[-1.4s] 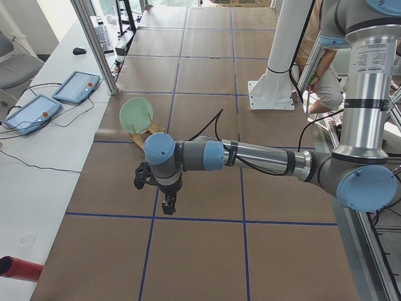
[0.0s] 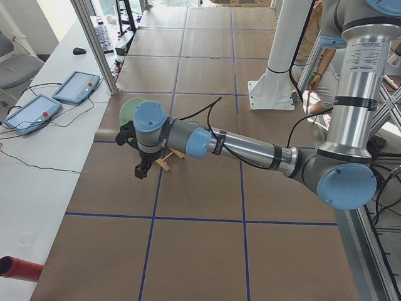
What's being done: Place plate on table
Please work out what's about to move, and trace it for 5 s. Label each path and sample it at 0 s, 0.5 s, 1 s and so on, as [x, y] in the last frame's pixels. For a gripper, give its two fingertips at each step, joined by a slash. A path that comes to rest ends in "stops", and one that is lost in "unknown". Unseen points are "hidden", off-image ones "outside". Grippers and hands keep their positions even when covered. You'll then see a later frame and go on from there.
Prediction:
light green plate: [136, 115] [136, 115] [136, 115] [136, 115] [136, 115] [135, 116] [134, 116] [132, 116] [135, 105] [139, 86] [154, 85]
black robot gripper: [139, 178]/[142, 176] [143, 154]/[146, 152] [146, 130]/[150, 128] [147, 113]/[150, 111] [139, 114]/[141, 112] [132, 114]/[135, 112] [129, 113]/[131, 111] [125, 112]/[127, 110] [128, 99]/[130, 97] [134, 81]/[136, 79] [148, 77]/[150, 75]

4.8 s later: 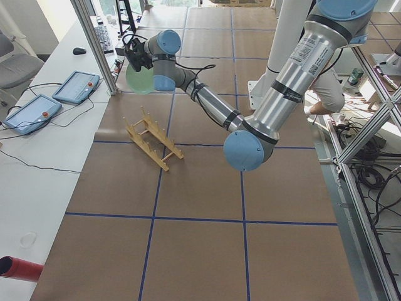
light green plate: [142, 77] [166, 92] [189, 107] [195, 112] [195, 115] stops
black robot gripper: [137, 71]/[138, 70] [160, 83]/[162, 81] [182, 93]/[184, 91] [190, 99]/[192, 97] [170, 108]/[172, 106] [150, 118]/[152, 115] [152, 152]/[154, 150] [158, 191]/[160, 189] [162, 215]/[164, 213] stops

